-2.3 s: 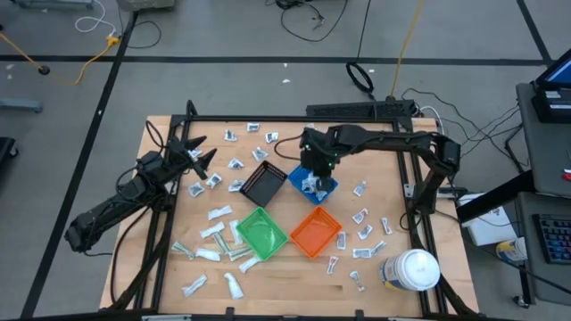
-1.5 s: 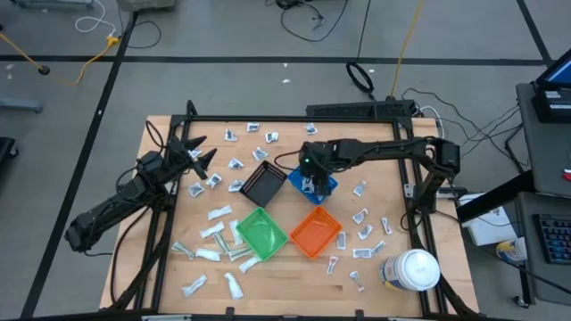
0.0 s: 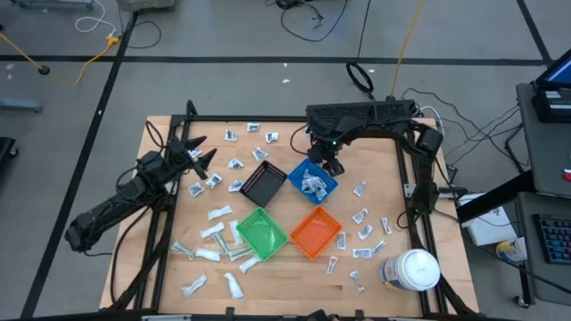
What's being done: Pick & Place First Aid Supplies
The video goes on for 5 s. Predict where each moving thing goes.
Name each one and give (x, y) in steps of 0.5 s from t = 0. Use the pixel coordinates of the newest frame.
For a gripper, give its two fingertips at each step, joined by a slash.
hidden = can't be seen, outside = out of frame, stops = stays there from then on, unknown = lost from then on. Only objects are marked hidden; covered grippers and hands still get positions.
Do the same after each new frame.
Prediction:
robot's right gripper: (319, 166)/(315, 157) (317, 164)/(317, 163) (331, 150)/(331, 150) (334, 141)/(334, 141) (319, 153)/(319, 153) (306, 174)/(306, 174) (304, 168)/(303, 160) (299, 152)/(303, 145) (308, 124)/(313, 119) (307, 123)/(311, 120) (306, 132)/(310, 130)

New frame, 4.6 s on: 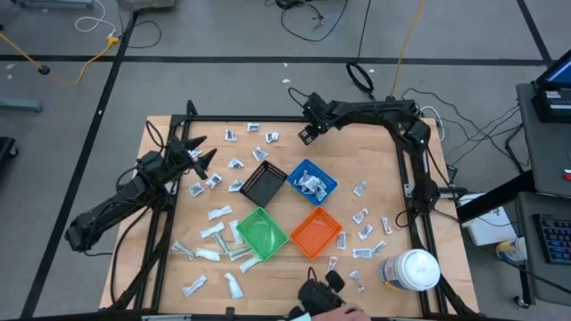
small white first aid packet: hidden hidden hidden hidden (312, 156) (313, 177) stops
robot's right gripper: (307, 128)/(312, 125) (308, 133)/(309, 131) (309, 128)/(309, 128) (322, 123)/(322, 123) (314, 158)/(314, 158) (312, 179)/(312, 179) (314, 180)/(314, 179) (316, 182)/(315, 170) (338, 182)/(333, 171) (359, 184)/(353, 174) (362, 189)/(356, 179)

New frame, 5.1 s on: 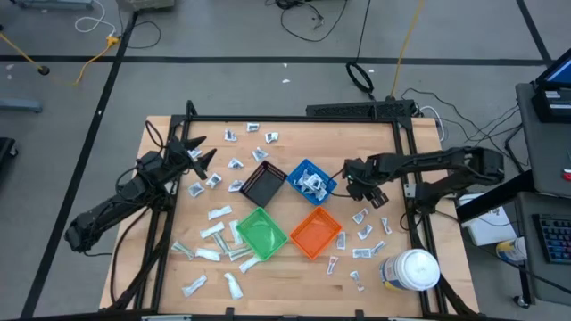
robot's right gripper: (361, 190)/(355, 180) (359, 192)/(357, 188) (364, 189)/(364, 189) (366, 184)/(366, 184) (340, 197)/(340, 197) (318, 225)/(318, 225) (313, 233)/(312, 231) (320, 234)/(314, 223) (335, 228)/(329, 217) (362, 216)/(355, 206) (362, 219)/(356, 210)

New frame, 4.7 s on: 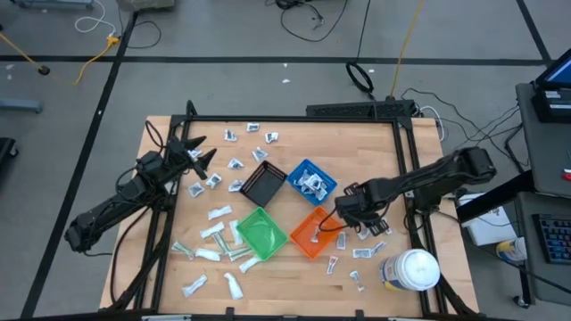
robot's right gripper: (362, 217)/(356, 208) (359, 217)/(355, 212) (357, 214)/(357, 214) (363, 205)/(363, 205) (344, 212)/(344, 212) (321, 225)/(321, 225) (316, 237)/(316, 237) (317, 237)/(316, 236) (313, 230)/(314, 218) (314, 237)/(319, 224) (312, 227)/(322, 218)

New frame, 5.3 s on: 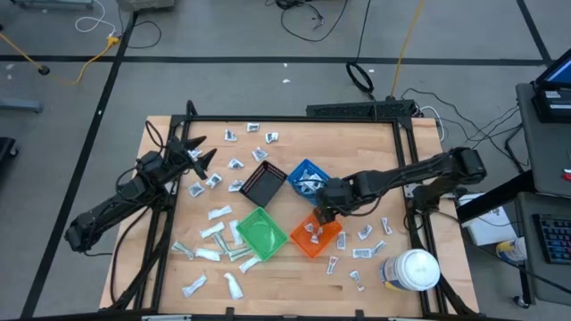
narrow white ointment sachet: (386, 226) (386, 226) (386, 226) (386, 226) (383, 226) hidden hidden hidden hidden hidden (318, 230)
robot's right gripper: (324, 215)/(336, 209) (359, 213)/(373, 209) (378, 220)/(393, 217) (375, 229)/(388, 227) (376, 229)/(377, 229) (377, 220)/(377, 220) (364, 215)/(365, 214) (336, 216)/(336, 216) (317, 230)/(317, 230) (316, 235)/(316, 229) (321, 234)/(318, 220)

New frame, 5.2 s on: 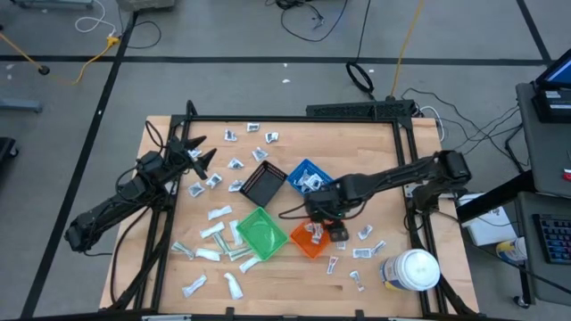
narrow white ointment sachet: (365, 232) (365, 232) (365, 232) hidden hidden hidden hidden hidden hidden (317, 236) (317, 236)
robot's right gripper: (326, 228)/(323, 214) (357, 228)/(354, 215) (368, 233)/(363, 220) (362, 234)/(359, 225) (366, 233)/(366, 233) (366, 226)/(366, 226) (339, 227)/(339, 227) (321, 229)/(321, 229) (314, 234)/(314, 233) (319, 242)/(315, 229) (334, 245)/(328, 230)

